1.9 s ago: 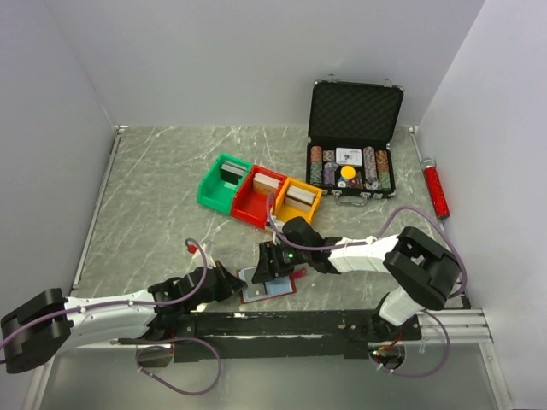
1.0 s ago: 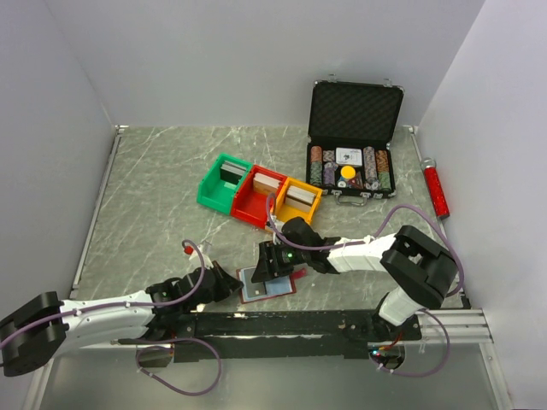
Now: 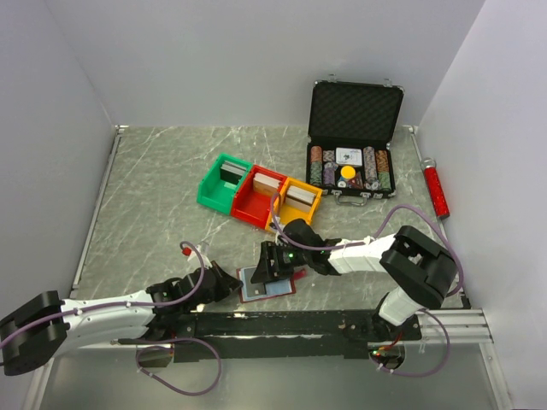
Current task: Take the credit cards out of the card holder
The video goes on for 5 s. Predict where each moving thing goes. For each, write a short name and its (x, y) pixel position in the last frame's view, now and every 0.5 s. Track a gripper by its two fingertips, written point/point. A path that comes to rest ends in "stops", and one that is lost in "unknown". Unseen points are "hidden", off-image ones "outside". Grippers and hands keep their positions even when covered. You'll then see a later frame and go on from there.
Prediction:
robot's left gripper: (241, 282)/(241, 282) (240, 281)/(240, 281) (240, 281)/(240, 281) (240, 281)/(240, 281) (240, 282)/(240, 282) (236, 275)/(236, 275) (243, 272)/(243, 272) (246, 275)/(246, 275) (246, 276)/(246, 276) (243, 277)/(243, 277) (242, 267)/(242, 267)
robot's right gripper: (251, 281)/(263, 280) (254, 279)/(265, 281) (254, 277)/(267, 279) (255, 277)/(265, 279) (254, 278)/(265, 280) (255, 279)/(267, 280) (255, 279)/(268, 280) (256, 279)/(268, 280) (255, 279)/(268, 280) (255, 278)/(270, 279) (254, 277)/(273, 277)

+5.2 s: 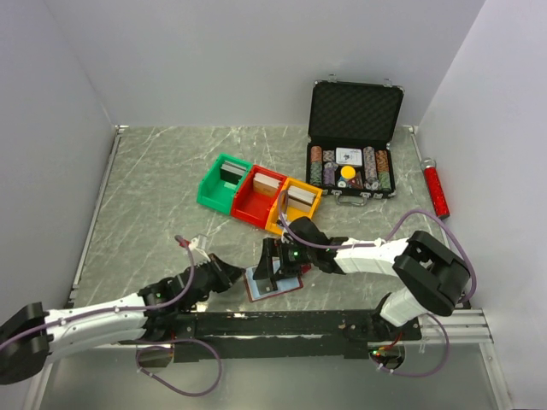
black credit card: (265, 279) (266, 279) (264, 279) (263, 279) (263, 279) (258, 280) (254, 281) (254, 281) stops
robot's left gripper: (244, 269)/(244, 269) (258, 274)/(258, 274) (255, 276)/(255, 276) (254, 277)/(254, 277) (257, 276)/(257, 276) (252, 275)/(252, 275) (246, 276)/(246, 276) stops

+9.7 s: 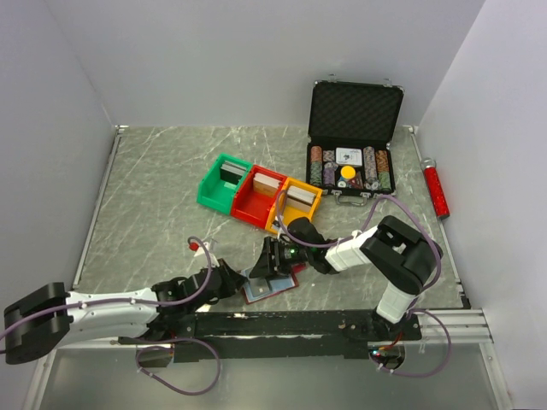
black credit card: (258, 282) (259, 282) (260, 281) (262, 280) (265, 279) (267, 278) (269, 278) (269, 278) (272, 276) (279, 270) (279, 261)
robot's left gripper: (244, 278)/(246, 278) (246, 279)/(246, 279) (247, 279)/(247, 279) (247, 279)/(247, 279) (247, 279)/(247, 279) (246, 279)/(246, 279) (246, 279)/(246, 279) (246, 279)/(246, 279) (245, 279)/(245, 279) (241, 280)/(244, 279) (233, 249)/(245, 249)
robot's right gripper: (249, 276)/(258, 279) (249, 276)/(258, 279) (250, 275)/(259, 278) (253, 274)/(262, 277) (257, 273)/(265, 276) (262, 272)/(269, 274) (269, 274)/(273, 276) (271, 275)/(272, 276) (276, 275)/(276, 275) (287, 262)/(287, 262) (285, 249)/(285, 249)

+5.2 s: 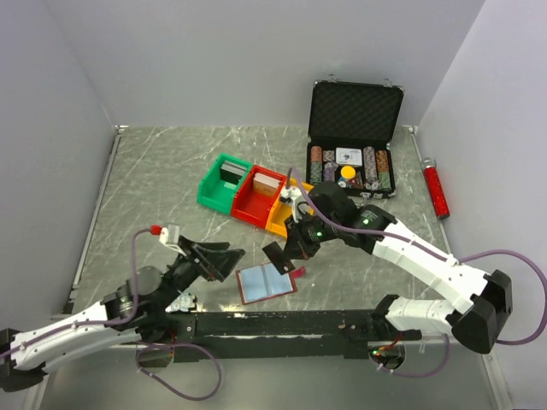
black credit card: (279, 258) (281, 277) (281, 280) (280, 281) (276, 281) (274, 279) (272, 272) (270, 264) (254, 210) (237, 180) (225, 165)
robot's left gripper: (229, 243)/(244, 249) (255, 252)/(264, 272) (267, 263)/(270, 274) (271, 274)/(271, 274) (265, 274)/(265, 274) (263, 272)/(263, 272) (261, 272)/(261, 272) (260, 266)/(260, 273) (222, 231)/(230, 251) (204, 230)/(218, 239) (182, 232)/(197, 232)
robot's right gripper: (283, 256)/(283, 256) (284, 275)/(284, 275) (283, 277)/(283, 277) (283, 279)/(283, 279) (281, 275)/(282, 270) (276, 272)/(277, 269) (276, 272)/(277, 269) (277, 272)/(277, 272) (264, 213)/(264, 213) (237, 167)/(237, 167) (229, 167)/(229, 167)

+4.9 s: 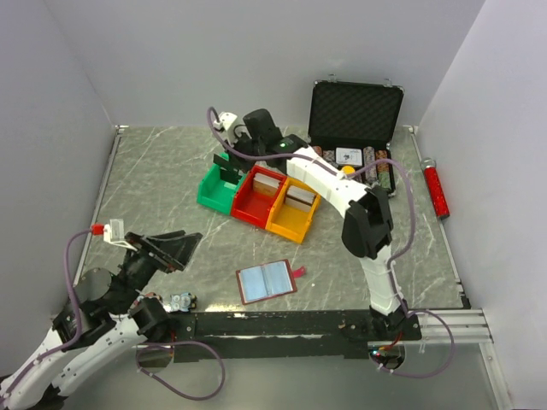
black credit card: (226, 165) (224, 164) (227, 171) (227, 173) (227, 177) (227, 178) (227, 182) (223, 191) stops
robot's left gripper: (184, 231)/(200, 232) (181, 235)/(198, 235) (183, 235)/(200, 235) (185, 234)/(203, 234) (187, 235)/(205, 235) (191, 236)/(210, 236) (191, 235)/(210, 235) (192, 236)/(212, 236) (195, 235)/(214, 235) (216, 238)/(238, 236) (239, 254)/(261, 252)
robot's right gripper: (230, 164)/(230, 164) (227, 163)/(227, 163) (229, 169)/(229, 169) (231, 174)/(231, 174) (231, 180)/(231, 180) (231, 180)/(231, 180) (232, 179)/(232, 178) (231, 179)/(232, 178) (226, 183)/(227, 182) (248, 181)/(249, 180) (284, 228)/(304, 221)

